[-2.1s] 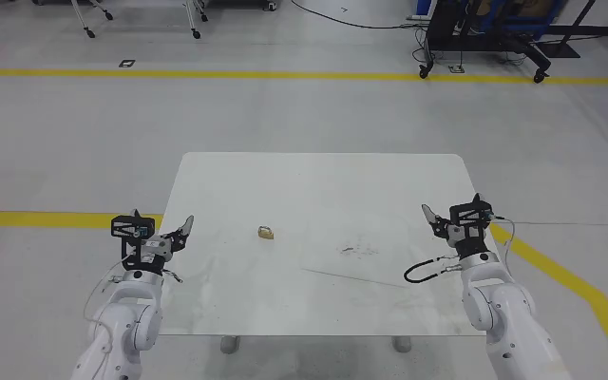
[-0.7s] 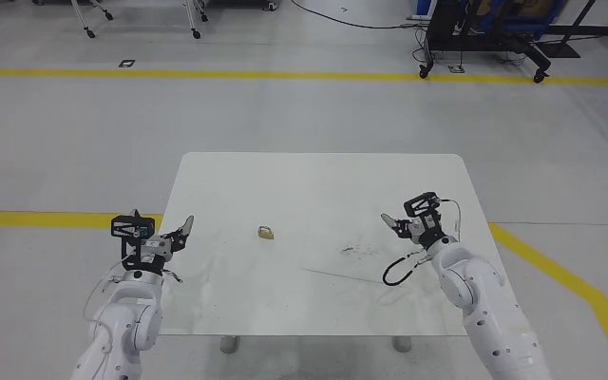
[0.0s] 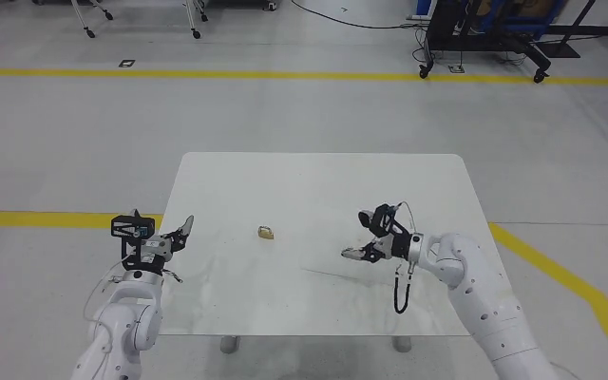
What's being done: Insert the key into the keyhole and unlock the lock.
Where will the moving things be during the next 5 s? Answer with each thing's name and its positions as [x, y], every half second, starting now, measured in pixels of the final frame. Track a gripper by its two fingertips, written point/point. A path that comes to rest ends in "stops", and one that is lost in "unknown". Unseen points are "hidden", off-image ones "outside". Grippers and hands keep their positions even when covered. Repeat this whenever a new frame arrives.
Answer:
small silver key: [348, 250] [348, 250] [348, 250] [348, 250] [350, 250] [353, 248] [351, 242] [349, 233] [331, 227] [320, 229] [308, 240]
robot's left gripper: [137, 212]/[198, 219] [137, 212]/[198, 219] [137, 212]/[198, 219] [137, 212]/[198, 219] [137, 212]/[198, 219] [137, 212]/[198, 219] [173, 206]/[229, 223] [203, 201]/[253, 224] [262, 202]/[251, 206] [275, 211]/[271, 229] [297, 226]/[295, 240]
robot's right gripper: [343, 256]/[361, 215] [344, 262]/[352, 232] [345, 259]/[350, 242] [348, 251]/[348, 250] [350, 249]/[350, 249] [352, 247]/[353, 247] [350, 242]/[350, 242] [349, 232]/[349, 232] [332, 227]/[332, 226] [323, 229]/[323, 228] [311, 240]/[311, 239]

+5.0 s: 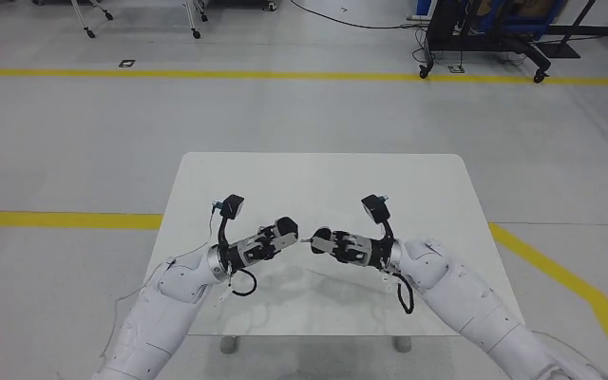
small silver key: [308, 240] [309, 239] [308, 241] [306, 241] [305, 239] [305, 237] [306, 239] [306, 240] [307, 241] [337, 226] [337, 226]
robot's left gripper: [297, 226]/[295, 240] [302, 232]/[301, 245] [307, 237]/[307, 248] [309, 244]/[309, 244] [304, 239]/[304, 239] [303, 238]/[304, 239] [304, 240]/[304, 240] [304, 241]/[304, 241] [305, 242]/[305, 242] [275, 221]/[284, 246] [267, 213]/[285, 259]
robot's right gripper: [311, 240]/[311, 239] [312, 238]/[312, 238] [310, 239]/[310, 239] [308, 241]/[308, 241] [310, 244]/[307, 238] [321, 251]/[312, 231] [314, 246]/[311, 234] [309, 243]/[308, 239] [310, 240]/[310, 240] [342, 225]/[341, 225] [342, 225]/[342, 225]

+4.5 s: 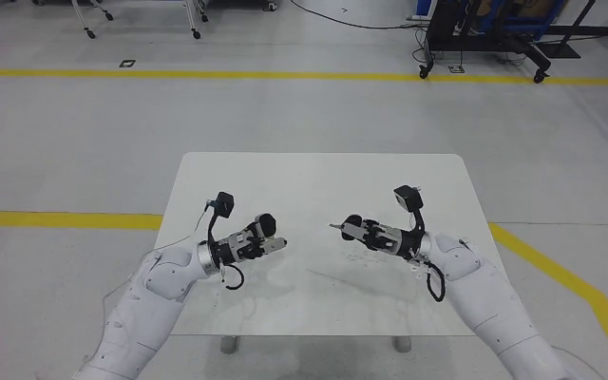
brass padlock: hidden hidden [266, 233] [267, 234] [269, 235] [272, 229] [265, 196] [286, 201] [302, 196] [311, 212] [312, 206]
small silver key: [337, 226] [337, 226] [337, 226] [337, 226] [337, 226] [335, 225] [328, 208] [321, 208] [331, 201] [330, 202] [334, 208]
robot's left gripper: [275, 221]/[284, 246] [267, 213]/[285, 259] [263, 216]/[273, 245] [268, 230]/[269, 232] [274, 225]/[275, 226] [275, 218]/[276, 219] [268, 184]/[268, 184] [290, 193]/[289, 192] [308, 187]/[308, 187] [317, 203]/[317, 202] [317, 201]/[317, 200]
robot's right gripper: [342, 225]/[341, 225] [342, 225]/[342, 225] [342, 225]/[342, 225] [342, 225]/[342, 225] [342, 225]/[342, 225] [339, 224]/[339, 224] [332, 208]/[332, 208] [325, 208]/[325, 208] [335, 201]/[335, 201] [332, 200]/[332, 200] [337, 208]/[337, 208]

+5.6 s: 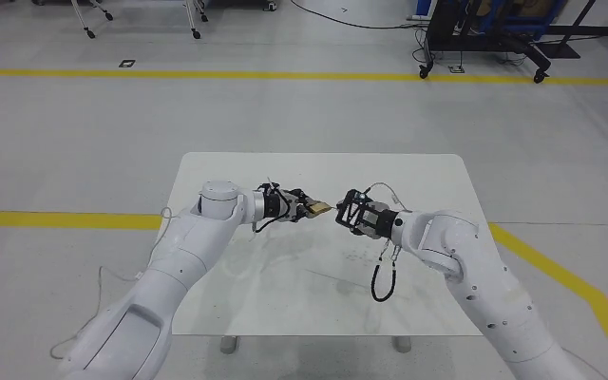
small silver key: [336, 208] [330, 210] [325, 211] [323, 213] [324, 214] [325, 215] [323, 217] [321, 218] stops
robot's right gripper: [338, 208]/[338, 208] [328, 209]/[328, 208] [328, 212]/[328, 212] [324, 212]/[324, 211] [328, 213]/[328, 212] [328, 215]/[328, 214] [324, 217]/[324, 217] [322, 219]/[322, 219] [322, 219]/[322, 219] [325, 216]/[325, 215] [325, 215]/[325, 215]

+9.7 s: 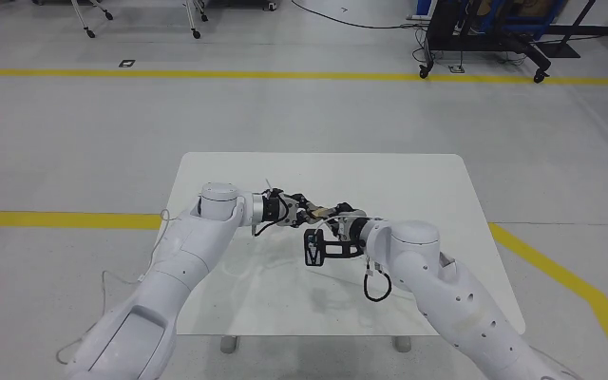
brass padlock: [317, 211] [316, 211] [315, 211] [315, 210] [315, 210] [316, 209] [316, 210] [316, 209] [313, 194] [312, 183] [313, 186]
small silver key: [321, 215] [320, 215] [319, 214] [319, 213] [319, 213] [321, 213] [321, 214] [321, 213] [320, 198] [320, 189] [321, 193]
robot's left gripper: [323, 211]/[324, 210] [323, 211]/[324, 210] [323, 211]/[323, 210] [323, 211]/[323, 210] [320, 207]/[320, 206] [320, 207]/[320, 207] [321, 209]/[321, 208] [322, 208]/[322, 208] [318, 193]/[318, 193] [313, 174]/[313, 173] [315, 179]/[315, 179]
robot's right gripper: [325, 217]/[325, 210] [325, 221]/[325, 207] [325, 220]/[325, 206] [326, 226]/[325, 201] [328, 229]/[328, 204] [332, 217]/[332, 215] [328, 215]/[328, 214] [327, 219]/[327, 204] [329, 233]/[339, 178] [329, 248]/[340, 197] [321, 219]/[321, 218]

